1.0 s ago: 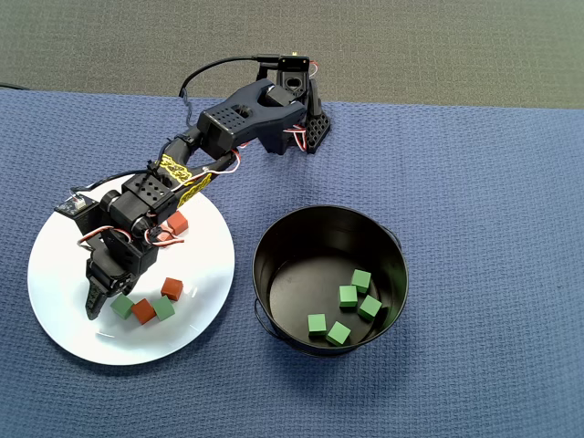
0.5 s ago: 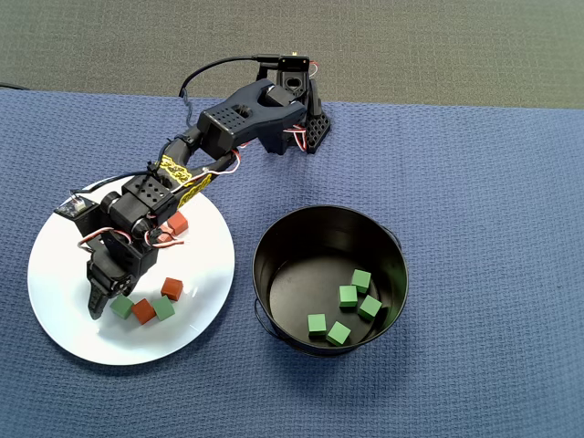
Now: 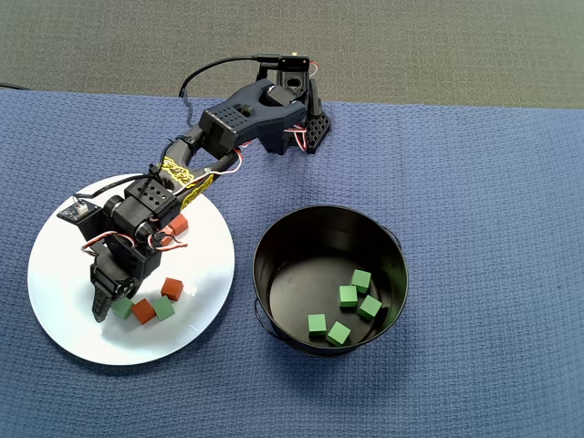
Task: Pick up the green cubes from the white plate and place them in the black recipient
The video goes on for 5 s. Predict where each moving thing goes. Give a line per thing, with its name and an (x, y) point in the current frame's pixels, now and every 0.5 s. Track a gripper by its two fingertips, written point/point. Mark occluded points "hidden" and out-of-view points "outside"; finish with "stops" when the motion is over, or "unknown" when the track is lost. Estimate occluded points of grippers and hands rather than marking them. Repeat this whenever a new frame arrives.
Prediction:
green cube: (122, 307) (123, 308) (121, 289) (120, 233) (268, 254) (335, 297) (343, 306) stops
gripper: (127, 303)/(111, 315) (132, 304)/(117, 316) (130, 305)/(127, 306) (112, 230)/(109, 231) (276, 263)/(276, 265) (285, 264)/(285, 297) (167, 265)/(185, 302) (154, 276)/(182, 311) (148, 283)/(171, 317) (145, 291)/(166, 322) (144, 297)/(162, 326)

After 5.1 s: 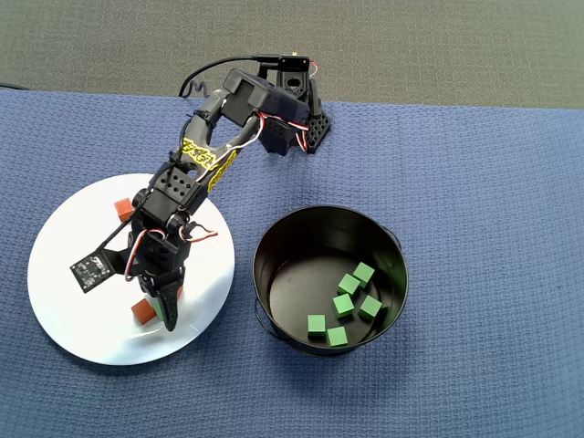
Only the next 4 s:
green cube: (163, 308) (163, 308) (163, 309) (161, 303) (179, 276) (296, 267) (309, 282) (297, 303) (289, 315)
gripper: (145, 297)/(161, 325) (149, 304)/(161, 327) (156, 309)/(167, 328) (155, 313)/(156, 316) (149, 268)/(148, 270) (294, 269)/(294, 271) (328, 258)/(340, 289) (247, 207)/(246, 207) (269, 212)/(269, 212)

